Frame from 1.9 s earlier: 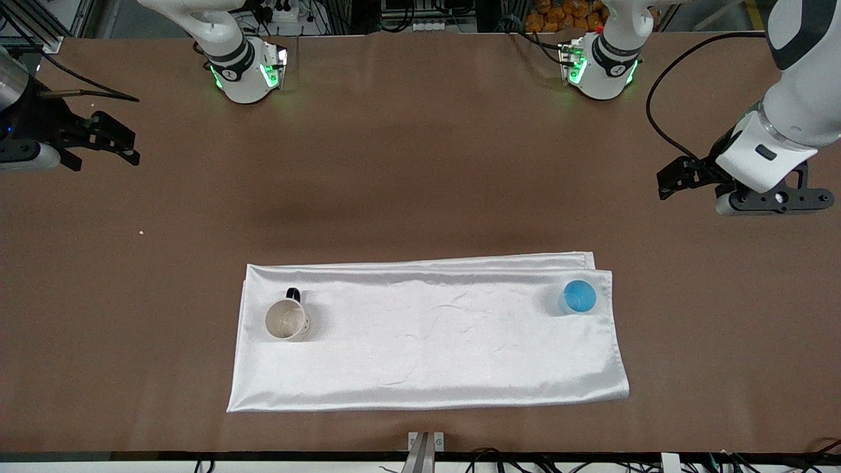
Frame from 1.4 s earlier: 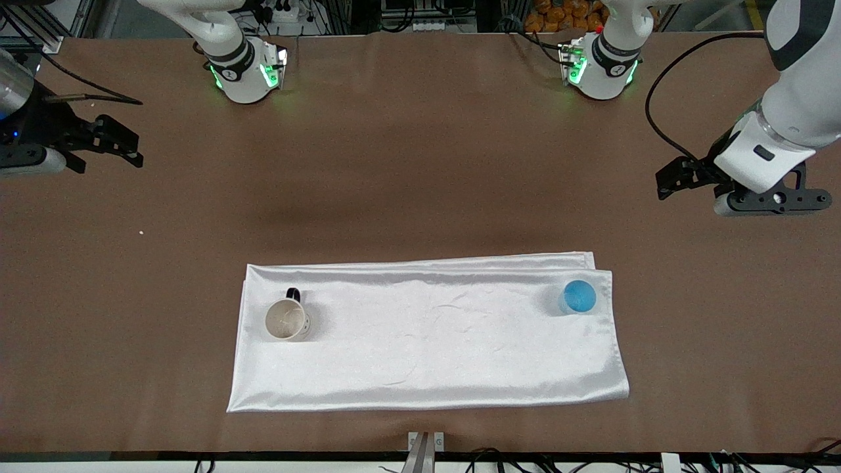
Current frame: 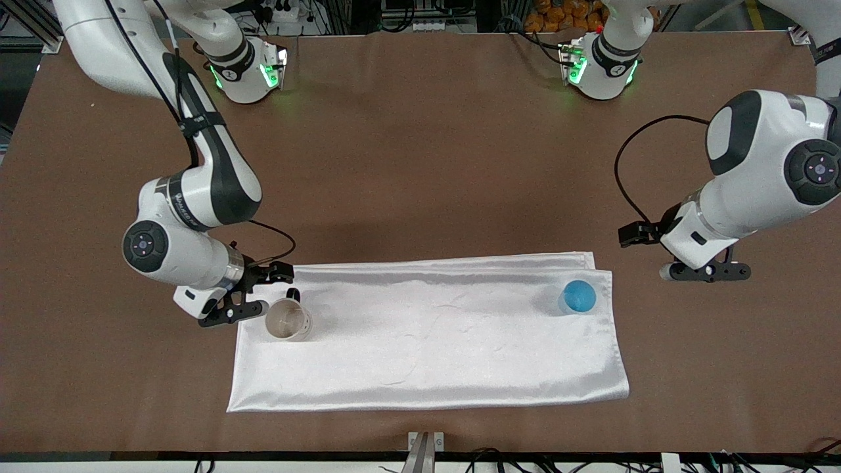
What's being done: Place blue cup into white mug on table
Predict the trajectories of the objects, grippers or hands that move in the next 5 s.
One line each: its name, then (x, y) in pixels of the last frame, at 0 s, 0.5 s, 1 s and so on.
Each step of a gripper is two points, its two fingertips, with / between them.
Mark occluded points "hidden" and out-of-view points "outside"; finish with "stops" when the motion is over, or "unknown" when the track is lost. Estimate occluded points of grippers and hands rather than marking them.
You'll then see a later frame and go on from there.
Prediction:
white mug with black handle: (288, 318) (288, 318) (288, 320) (289, 324) (288, 334) (285, 330) (279, 292) (291, 252) (358, 223) (391, 216) (396, 218)
blue cup: (577, 297) (577, 297) (577, 297) (577, 297) (577, 297) (577, 297) (577, 297) (577, 297) (579, 296) (581, 290) (560, 268)
robot's left gripper: (623, 244)/(667, 244) (612, 253)/(654, 254) (595, 266)/(634, 267) (590, 275)/(629, 276) (584, 285)/(622, 286) (583, 292)/(620, 293) (578, 296)/(612, 297) (586, 299)/(595, 300) (590, 301)/(592, 301) (594, 294)/(596, 294) (570, 271)/(572, 272)
robot's right gripper: (252, 288)/(289, 279) (269, 295)/(304, 285) (270, 306)/(305, 297) (270, 315)/(302, 307) (284, 314)/(290, 313) (283, 309)/(287, 308) (267, 272)/(271, 271) (289, 230)/(293, 229) (360, 201)/(364, 200) (391, 196)/(394, 195) (392, 196)/(400, 195)

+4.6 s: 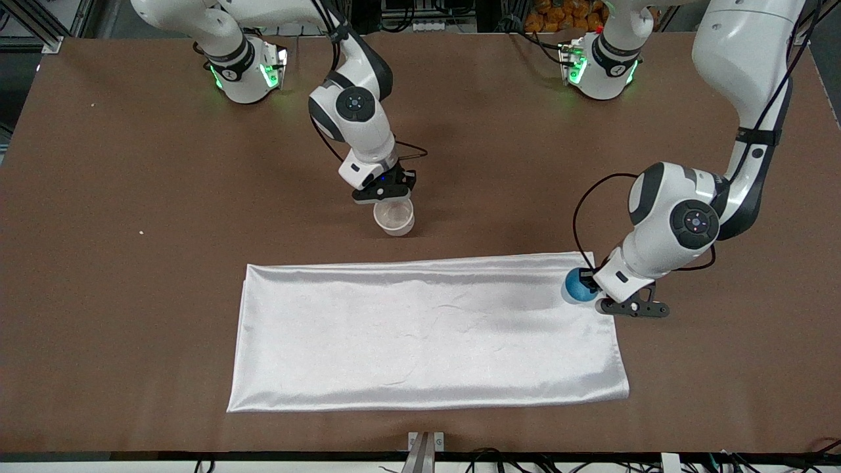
blue cup: (580, 285) (555, 264) (530, 241) (480, 210) (433, 196) (404, 201) (394, 208) (395, 217) stops
robot's left gripper: (592, 290)/(594, 290) (566, 267)/(568, 267) (548, 244)/(550, 244) (499, 211)/(501, 211) (447, 187)/(449, 187) (414, 197)/(416, 197) (407, 203)/(409, 203) (401, 209)/(415, 207) (393, 223)/(432, 217) (464, 256)/(508, 250) (531, 271)/(579, 265)
robot's right gripper: (394, 195)/(397, 195) (388, 196)/(403, 195) (363, 200)/(398, 201) (296, 236)/(335, 233) (237, 267)/(274, 261) (201, 264)/(240, 259) (150, 216)/(195, 214) (127, 203)/(178, 200) (120, 204)/(173, 202) (113, 188)/(164, 186) (111, 188)/(161, 188)

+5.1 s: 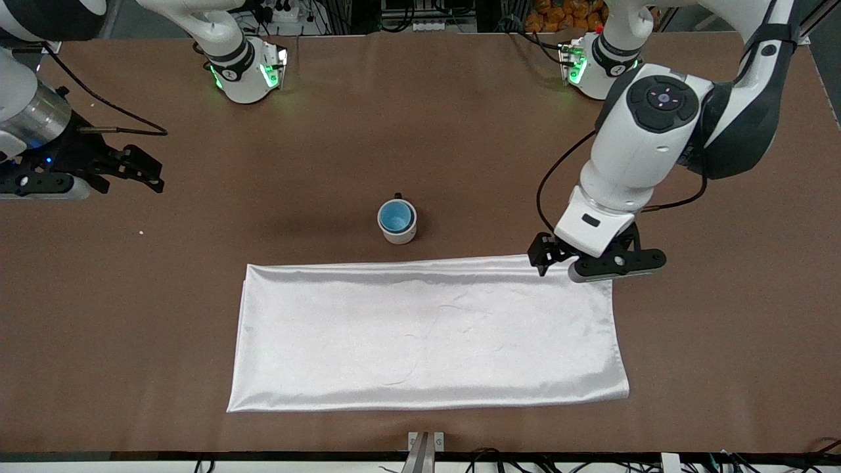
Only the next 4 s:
robot's left gripper: (541, 272)/(590, 267) (600, 266)/(653, 265) (623, 248)/(676, 247) (649, 233)/(699, 230) (653, 216)/(703, 214) (648, 207)/(698, 206) (647, 207)/(698, 206) (644, 204)/(694, 203) (657, 192)/(709, 191)
robot's right gripper: (110, 188)/(160, 188) (108, 189)/(158, 188) (107, 192)/(157, 192) (88, 178)/(141, 178) stops

